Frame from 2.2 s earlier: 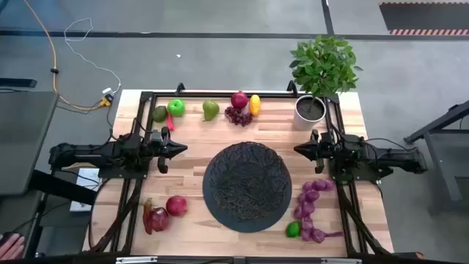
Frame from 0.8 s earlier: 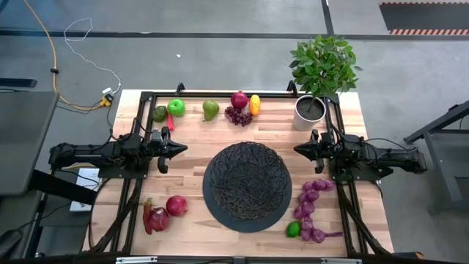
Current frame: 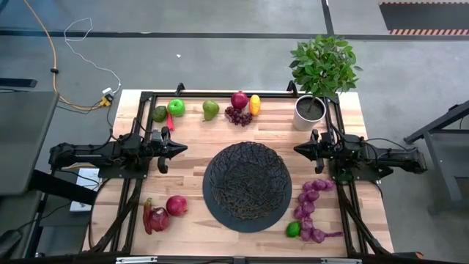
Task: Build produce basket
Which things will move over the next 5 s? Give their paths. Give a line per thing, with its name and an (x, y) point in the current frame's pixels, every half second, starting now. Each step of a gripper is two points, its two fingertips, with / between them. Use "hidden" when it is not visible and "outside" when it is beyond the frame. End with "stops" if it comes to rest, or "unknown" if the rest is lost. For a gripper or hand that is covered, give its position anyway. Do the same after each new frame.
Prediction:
robot's right gripper: (294, 149)/(294, 149) (294, 149)/(294, 149) (294, 149)/(294, 149) (305, 135)/(305, 135) (309, 125)/(307, 123) (296, 144)/(297, 140) (311, 166)/(323, 165) (312, 186)/(327, 187) (313, 182)/(328, 184) (311, 183)/(325, 185) (314, 180)/(328, 182)

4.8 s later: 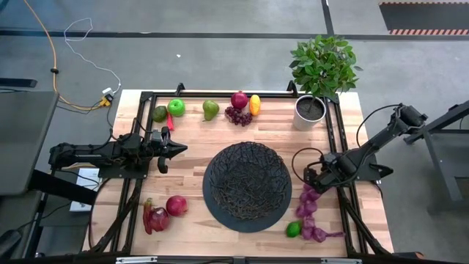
purple garlic string: (311, 212) (311, 210) (311, 209) (310, 198) (310, 173) (303, 151) (270, 145) (258, 158) (261, 166) (258, 163) (255, 164)
robot's right gripper: (312, 181)/(326, 183) (316, 180)/(327, 182) (317, 180)/(326, 181) (312, 171)/(321, 171) (311, 150)/(317, 148) (307, 125)/(311, 119) (266, 135)/(268, 123) (249, 161)/(247, 149) (253, 175)/(249, 164) (248, 188)/(244, 178) (252, 183)/(247, 174)

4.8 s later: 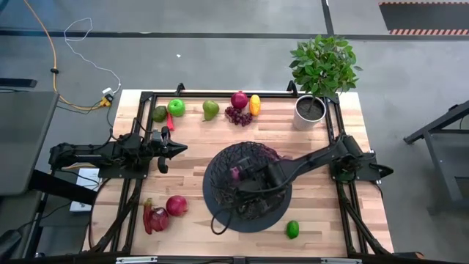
purple garlic string: (256, 164) (254, 163) (252, 162) (255, 168) (260, 180) (260, 183) stops
robot's right gripper: (248, 190)/(243, 180) (243, 171)/(239, 160) (244, 183)/(238, 173) (252, 193)/(247, 184) (252, 200)/(247, 191) (249, 202)/(245, 193) (250, 205)/(244, 192) (252, 199)/(246, 184) (252, 180)/(251, 165) (264, 154)/(269, 142) (267, 151)/(272, 138)

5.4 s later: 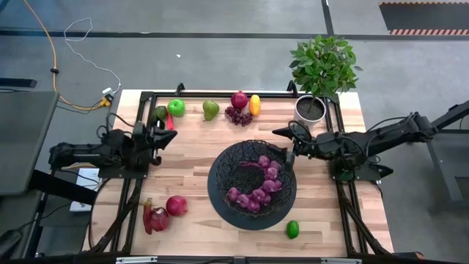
robot's left gripper: (177, 133)/(177, 133) (186, 136)/(186, 136) (188, 136)/(188, 137) (188, 136)/(188, 136) (188, 136)/(188, 136) (188, 135)/(188, 135) (186, 109)/(189, 115) (179, 94)/(187, 104) (169, 99)/(182, 103) (162, 121)/(175, 121) (162, 125)/(174, 123)
robot's right gripper: (267, 146)/(272, 132) (279, 142)/(281, 134) (284, 135)/(284, 135) (282, 142)/(282, 142) (293, 147)/(293, 147) stops

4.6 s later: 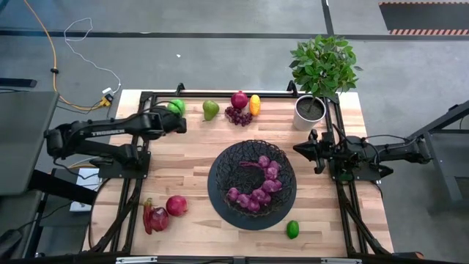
robot's left gripper: (162, 123)/(174, 122) (164, 125)/(176, 123) (165, 123)/(177, 122) (167, 124)/(179, 124) (167, 121)/(180, 121) (166, 115)/(183, 115) (172, 109)/(188, 107) (170, 104)/(187, 104) (168, 100)/(185, 100) (171, 102)/(182, 101) (171, 105)/(180, 104)

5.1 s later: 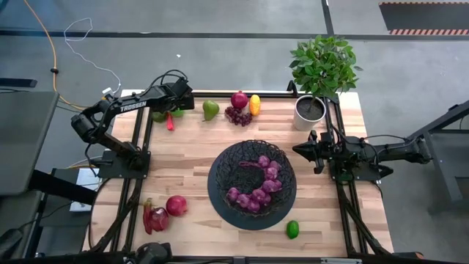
green apple: (176, 108) (176, 108) (177, 108) (175, 108) (174, 108) (174, 108) (177, 106) (182, 92) (209, 111) (230, 127) (227, 136)
robot's left gripper: (170, 105)/(179, 104) (172, 105)/(180, 104) (172, 105)/(180, 104) (174, 105)/(177, 104) (172, 105)/(175, 105) (173, 105)/(174, 105) (173, 103)/(174, 103) (178, 89)/(178, 89) (208, 97)/(208, 97) (223, 126)/(223, 126) (220, 143)/(220, 143)

